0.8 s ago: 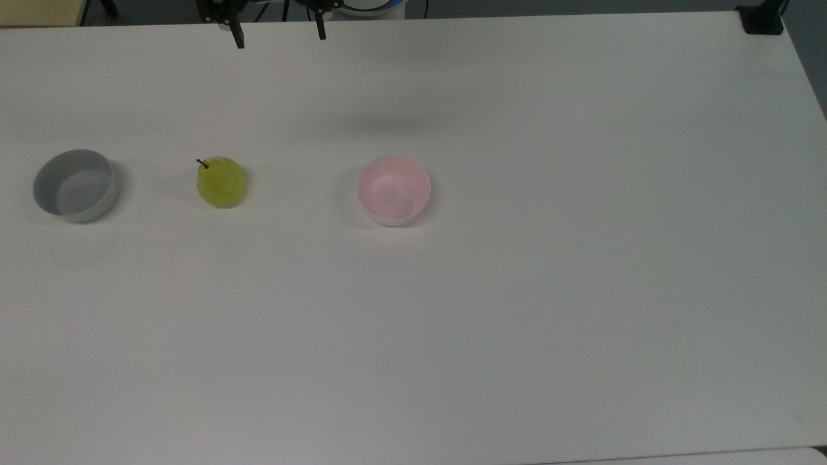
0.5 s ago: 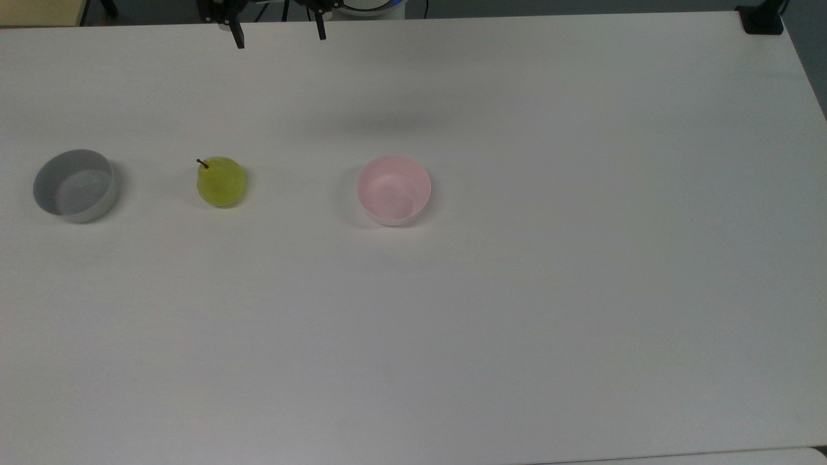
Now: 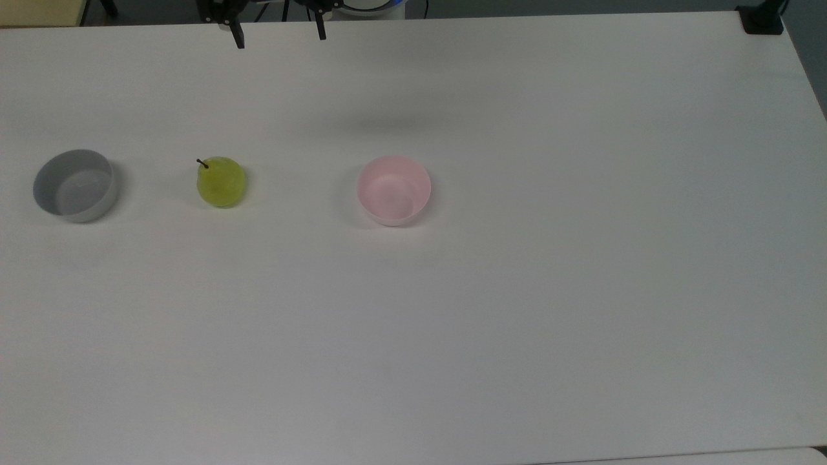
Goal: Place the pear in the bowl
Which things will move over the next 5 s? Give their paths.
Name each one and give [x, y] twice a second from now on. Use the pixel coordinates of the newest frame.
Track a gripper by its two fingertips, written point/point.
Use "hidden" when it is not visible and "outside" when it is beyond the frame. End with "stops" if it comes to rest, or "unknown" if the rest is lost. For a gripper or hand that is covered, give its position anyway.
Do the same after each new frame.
green pear: [222, 182] [222, 182] [222, 182] [222, 182] [222, 182] [222, 182] [219, 182] [214, 138] [216, 93] [258, 70] [323, 78]
black robot gripper: [242, 48]/[323, 39] [237, 50]/[317, 34] [177, 44]/[257, 28] [130, 74]/[206, 65] [152, 141]/[220, 135] [175, 171]/[239, 167] [194, 184]/[243, 180] [187, 142]/[241, 137] [189, 98]/[246, 90] [229, 76]/[288, 68] [293, 84]/[352, 78]

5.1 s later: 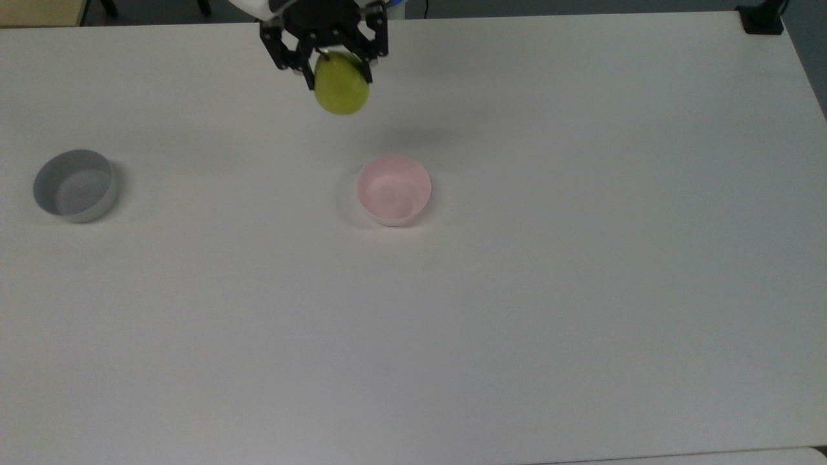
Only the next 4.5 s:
green pear: [341, 83] [384, 137] [397, 170] [399, 185] stops
black robot gripper: [311, 89]/[370, 83] [358, 142]/[410, 136] [372, 175]/[420, 168] [375, 188]/[422, 181] [366, 190]/[422, 182] [357, 178]/[421, 170] [319, 105]/[390, 101] [273, 34]/[351, 34] [242, 31]/[323, 30] [221, 39]/[304, 39]

